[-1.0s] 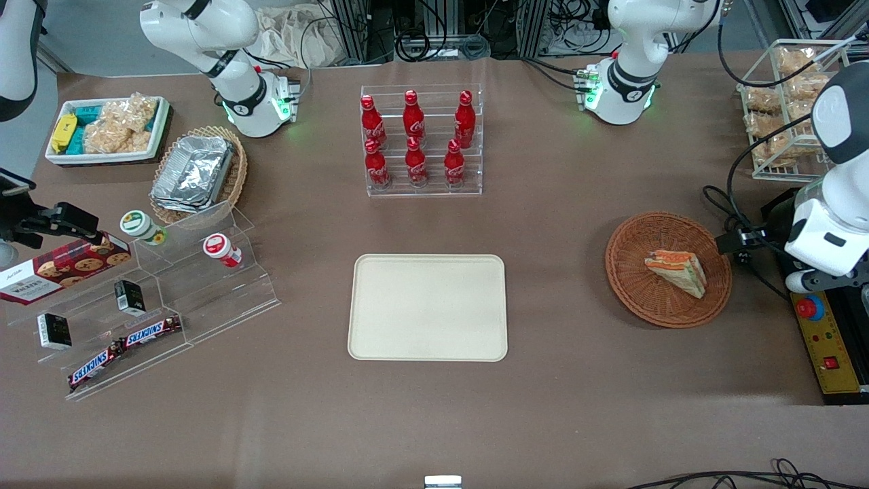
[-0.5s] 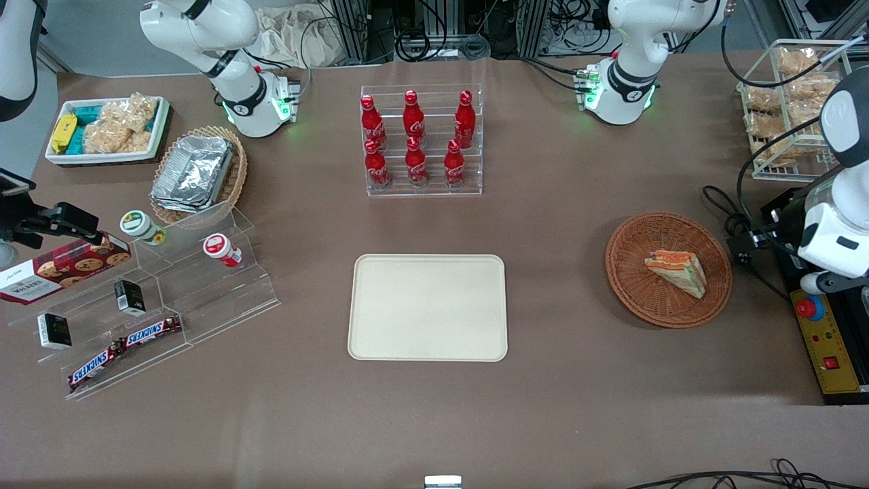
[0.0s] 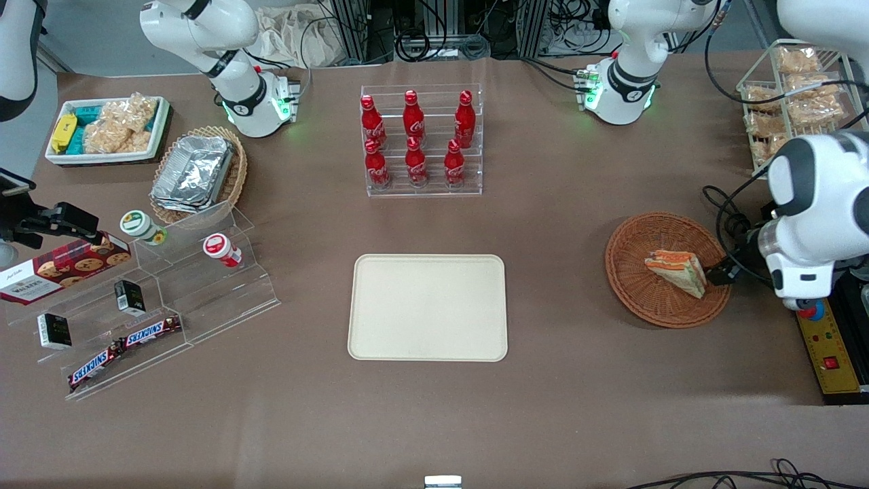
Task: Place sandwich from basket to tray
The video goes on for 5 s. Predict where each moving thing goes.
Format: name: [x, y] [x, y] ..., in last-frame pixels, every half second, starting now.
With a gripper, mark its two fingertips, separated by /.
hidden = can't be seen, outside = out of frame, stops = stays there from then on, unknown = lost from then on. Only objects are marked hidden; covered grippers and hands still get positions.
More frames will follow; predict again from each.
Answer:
wrapped triangular sandwich: [679, 270] [679, 270] [679, 270] [679, 271] [676, 278] [558, 288] [523, 299] [487, 310] stops
gripper: [716, 277]/[744, 247] [694, 290]/[712, 258] [675, 285]/[692, 255] [684, 277]/[693, 261] [682, 282]/[688, 275] [557, 297]/[566, 295] [488, 314]/[496, 314] [474, 307]/[489, 307] [491, 302]/[533, 299] [591, 270]/[638, 266] [672, 247]/[723, 245]

